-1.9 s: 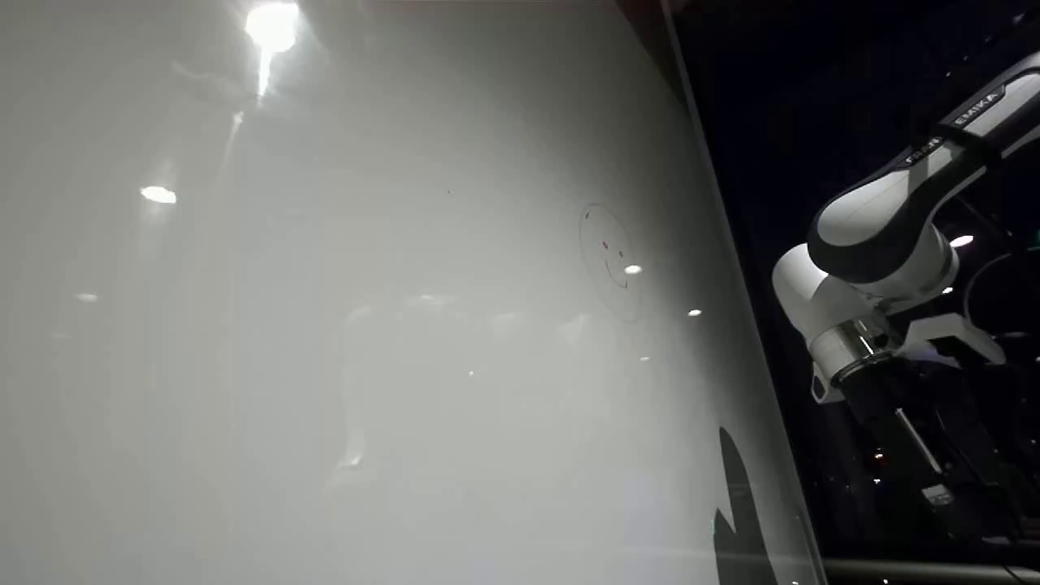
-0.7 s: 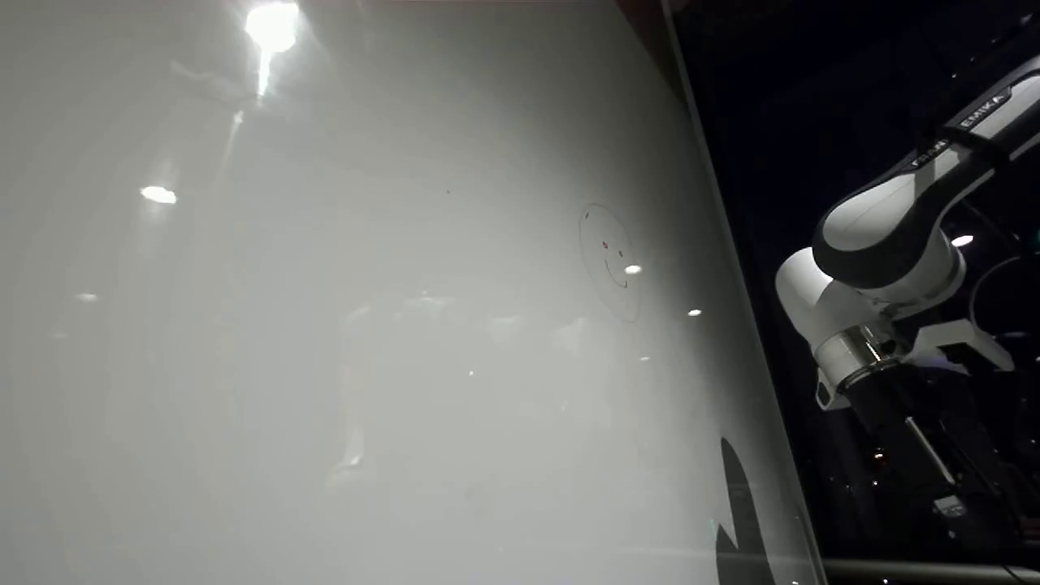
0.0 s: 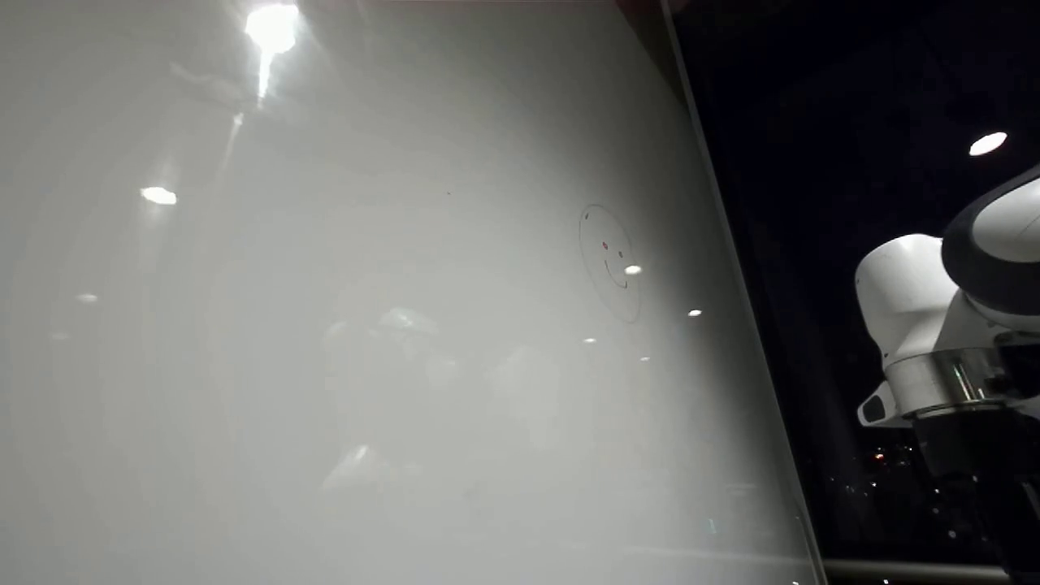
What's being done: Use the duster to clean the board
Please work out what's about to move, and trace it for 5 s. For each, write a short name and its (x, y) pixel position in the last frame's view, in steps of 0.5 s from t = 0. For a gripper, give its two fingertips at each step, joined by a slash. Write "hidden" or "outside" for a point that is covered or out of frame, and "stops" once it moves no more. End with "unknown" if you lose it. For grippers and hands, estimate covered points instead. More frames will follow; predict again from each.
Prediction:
dark rectangular duster: hidden hidden hidden hidden hidden hidden hidden hidden hidden (790, 440) (734, 375)
gripper: outside outside outside outside outside outside outside outside outside (829, 476)/(818, 470) (751, 387)/(735, 372)

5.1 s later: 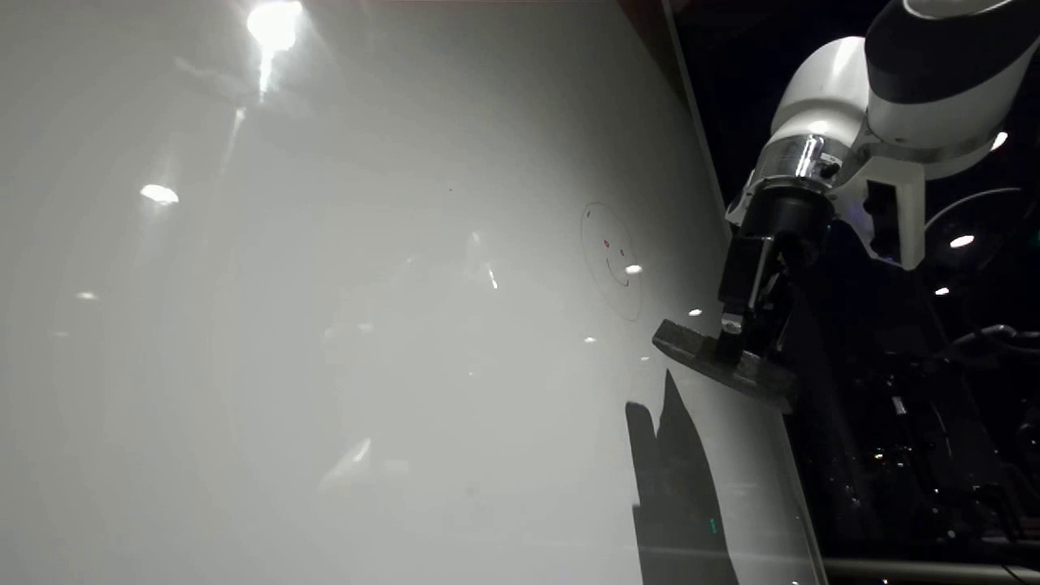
dark rectangular duster: (725, 364) (679, 324) (670, 332) (665, 347) (651, 364) (647, 368) (635, 288) (631, 254) (632, 244) (640, 261) (665, 331)
gripper: (743, 379)/(728, 362) (695, 336)/(675, 317) (686, 342)/(665, 325) (682, 360)/(660, 346) (662, 382)/(638, 370) (662, 383)/(639, 371) (652, 319)/(631, 304) (636, 198)/(616, 176) (636, 192)/(616, 170) (655, 281)/(634, 266) (680, 355)/(658, 345)

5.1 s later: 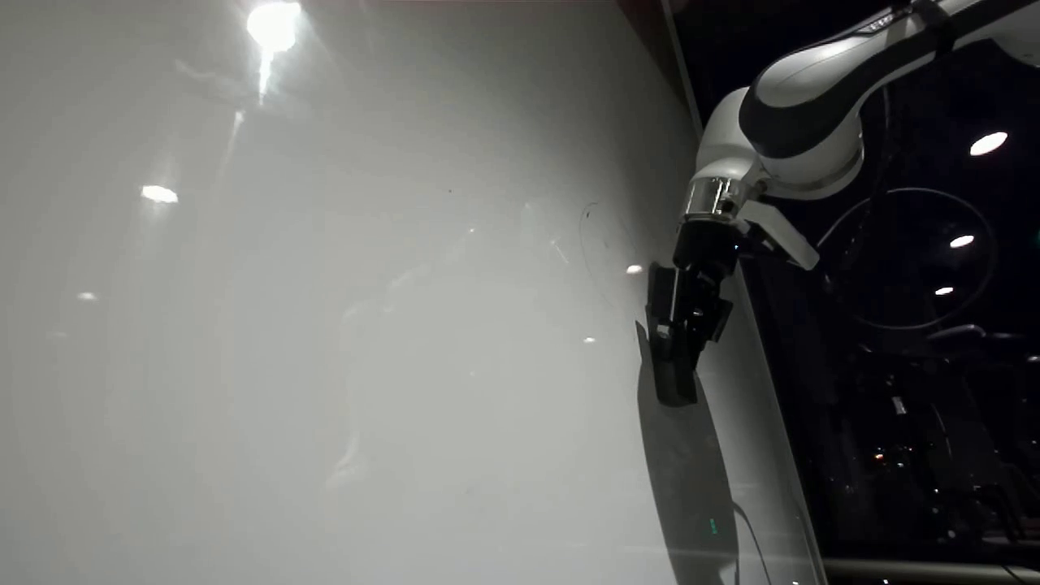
dark rectangular duster: (671, 349) (654, 291) (635, 233) (608, 187) (580, 181) (592, 242) (611, 267) (628, 277) (623, 248) (617, 219) (589, 196)
gripper: (686, 367)/(664, 359) (679, 334)/(657, 324) (650, 248)/(630, 233) (625, 199)/(605, 178) (595, 206)/(572, 180) (608, 263)/(583, 242) (628, 286)/(605, 270) (646, 300)/(625, 287) (645, 279)/(624, 266) (633, 239)/(612, 224) (603, 215)/(579, 197)

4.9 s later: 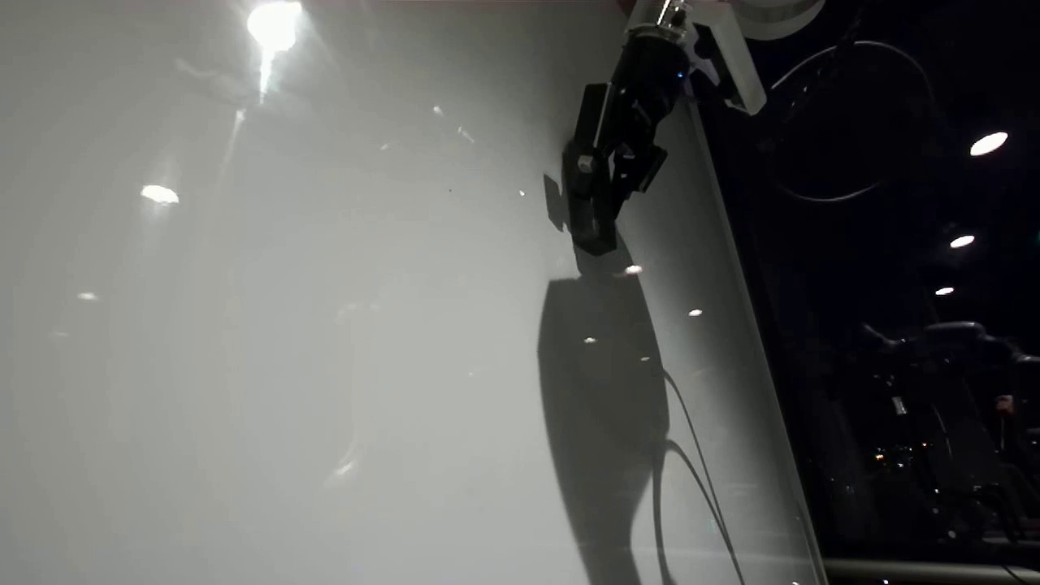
dark rectangular duster: (590, 197) (582, 195) (596, 203) (628, 224) (698, 297) (770, 373) (853, 453) hidden hidden hidden hidden
gripper: (607, 217)/(583, 199) (598, 216)/(573, 199) (614, 223)/(590, 208) (643, 239)/(622, 229) (676, 267)/(657, 261) (742, 368)/(723, 367) (869, 450)/(858, 457) outside outside outside outside

